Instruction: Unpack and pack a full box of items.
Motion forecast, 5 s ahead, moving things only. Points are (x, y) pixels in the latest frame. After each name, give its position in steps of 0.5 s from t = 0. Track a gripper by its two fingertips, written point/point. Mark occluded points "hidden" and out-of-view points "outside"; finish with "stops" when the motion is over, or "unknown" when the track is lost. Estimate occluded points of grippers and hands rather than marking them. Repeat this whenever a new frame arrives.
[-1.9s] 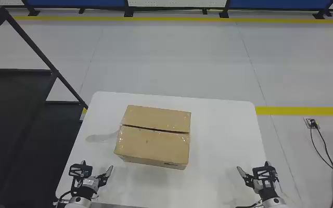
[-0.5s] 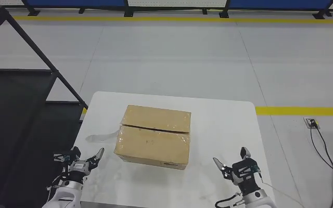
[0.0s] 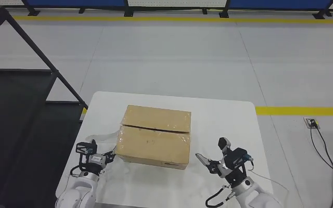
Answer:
robot's left gripper: (92, 141)/(121, 146) (94, 141)/(123, 147) (89, 142)/(119, 147) (94, 142)/(123, 148) (85, 142)/(115, 144) (78, 139)/(109, 141) (86, 140)/(114, 154) (96, 148)/(120, 171) (95, 148)/(120, 169) (98, 150)/(122, 171) (99, 151)/(123, 172)
robot's right gripper: (195, 156)/(222, 138) (194, 149)/(216, 133) (196, 146)/(218, 132) (187, 144)/(202, 132) (186, 142)/(193, 131) (193, 171)/(189, 144) (184, 205)/(181, 166) (185, 192)/(180, 162) (184, 180)/(181, 154) (185, 134)/(181, 138) (180, 116)/(179, 123)

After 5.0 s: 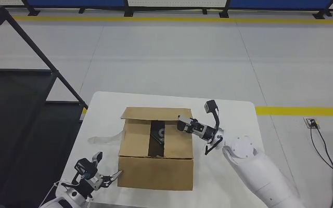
robot's left gripper: (99, 151)/(123, 172) (101, 151)/(125, 173) (103, 149)/(127, 171) (101, 151)/(126, 172) (101, 151)/(125, 171) (91, 147)/(118, 164) (82, 144)/(113, 152) (90, 143)/(119, 152) (87, 144)/(117, 153) (76, 145)/(108, 152) (84, 147)/(116, 163)
robot's right gripper: (180, 116)/(179, 123) (177, 104)/(177, 108) (178, 97)/(180, 104) (173, 85)/(183, 96) (170, 93)/(182, 103) (169, 89)/(176, 97) (159, 98)/(162, 104) (147, 114)/(156, 119) (145, 116)/(156, 121) (140, 124)/(153, 129) (137, 115)/(145, 123)

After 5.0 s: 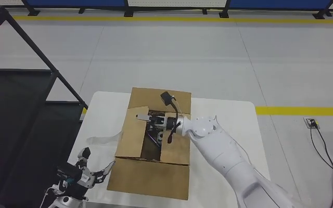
robot's left gripper: (84, 147)/(116, 163) (96, 141)/(128, 159) (82, 135)/(115, 145) (73, 142)/(105, 149) (77, 145)/(109, 151) (65, 136)/(100, 141) (86, 127)/(121, 142) (121, 130)/(149, 149) (136, 136)/(158, 148) (156, 146)/(173, 152) (163, 144)/(179, 150)
robot's right gripper: (137, 115)/(145, 123) (127, 110)/(132, 117) (125, 119)/(128, 125) (140, 115)/(140, 117) (158, 115)/(154, 114) (167, 117)/(161, 115) (181, 127)/(173, 117) (205, 130)/(198, 120) (218, 132)/(207, 120) (235, 139)/(221, 125) (236, 141)/(222, 127)

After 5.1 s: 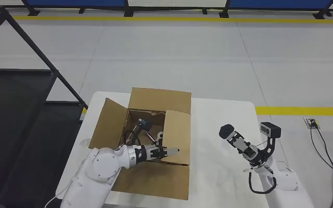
robot's left gripper: (164, 143)/(179, 150) (177, 138)/(195, 151) (195, 145)/(216, 162) (201, 150)/(222, 167) (201, 151)/(222, 168) (187, 134)/(206, 153) (131, 121)/(147, 135) (83, 129)/(91, 138) (85, 130)/(92, 138) (83, 131)/(83, 130) (83, 131)/(83, 131)
robot's right gripper: (237, 142)/(222, 127) (260, 141)/(240, 124) (276, 148)/(254, 131) (269, 147)/(250, 131) (262, 145)/(244, 130) (243, 142)/(232, 127) (199, 141)/(202, 124) (168, 142)/(178, 125) (158, 153)/(173, 131) (156, 149)/(176, 129) (161, 146)/(175, 134)

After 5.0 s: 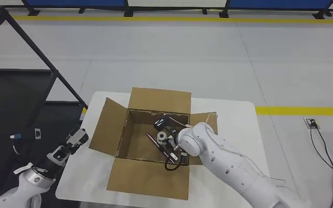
small clear bottle with white cap: (171, 142) (170, 134) (215, 119) (244, 127) (246, 135) stops
robot's right gripper: (161, 146)/(175, 134) (166, 130)/(171, 127) (204, 111)/(211, 109) (243, 124)/(250, 125) (245, 131)/(250, 132) (236, 125)/(264, 129) (187, 125)/(218, 111) (151, 145)/(173, 125) (151, 143)/(170, 129) (156, 134)/(161, 130) (151, 132)/(157, 128)

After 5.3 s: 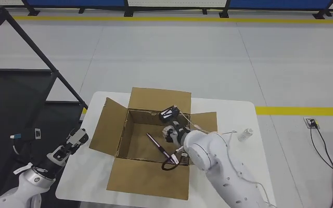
silver metal pulley: (168, 132) (209, 142) (242, 150) (243, 152) (243, 154) (243, 155) hidden (243, 155) stops
robot's left gripper: (83, 131)/(83, 131) (83, 131)/(83, 131) (83, 131)/(83, 131) (83, 131)/(83, 131) (83, 131)/(83, 131) (83, 131)/(83, 131) (74, 133)/(71, 130) (67, 135)/(62, 129) stops
robot's right gripper: (164, 131)/(171, 127) (226, 136)/(235, 137) (242, 146)/(249, 148) (242, 151)/(249, 154) (235, 147)/(260, 157) (213, 124)/(246, 124) (160, 128)/(187, 113) (147, 150)/(169, 133) (154, 151)/(164, 143) (158, 152)/(165, 146) (159, 144)/(160, 143)

